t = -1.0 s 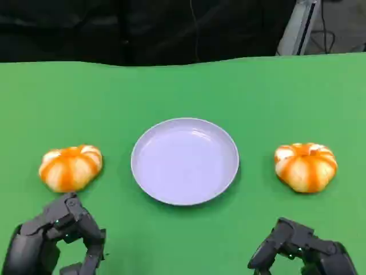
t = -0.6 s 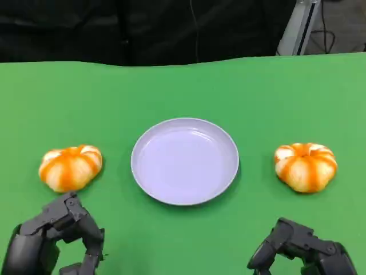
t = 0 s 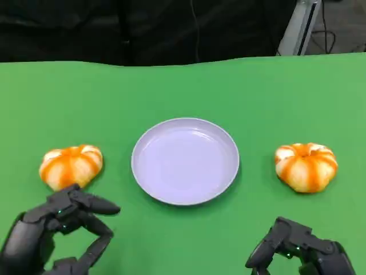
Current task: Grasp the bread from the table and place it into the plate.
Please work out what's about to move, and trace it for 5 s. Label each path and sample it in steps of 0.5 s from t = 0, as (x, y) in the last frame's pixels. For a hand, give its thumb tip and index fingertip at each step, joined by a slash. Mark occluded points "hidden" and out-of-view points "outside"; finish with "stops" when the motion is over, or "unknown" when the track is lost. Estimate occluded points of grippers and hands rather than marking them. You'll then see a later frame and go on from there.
orange striped bread bun: (70, 168) (70, 168) (70, 168) (70, 168) (71, 168) (95, 142) (113, 113) (176, 121) (183, 155) (186, 170) (187, 172)
left robot hand: (111, 234)/(119, 210) (98, 231)/(106, 161) (86, 195)/(94, 131) (77, 186)/(86, 134) (73, 187)/(83, 151) (102, 159)/(105, 123) (116, 132)/(123, 93) (174, 142)/(189, 104) (179, 169)/(196, 123) (183, 173)/(199, 118) (178, 168)/(193, 112)

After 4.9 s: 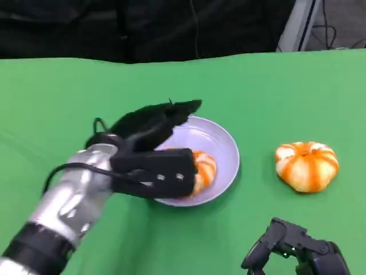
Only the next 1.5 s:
left robot hand: (186, 163)/(201, 103) (148, 187)/(163, 149) (110, 210)/(125, 196) (87, 225)/(103, 223)

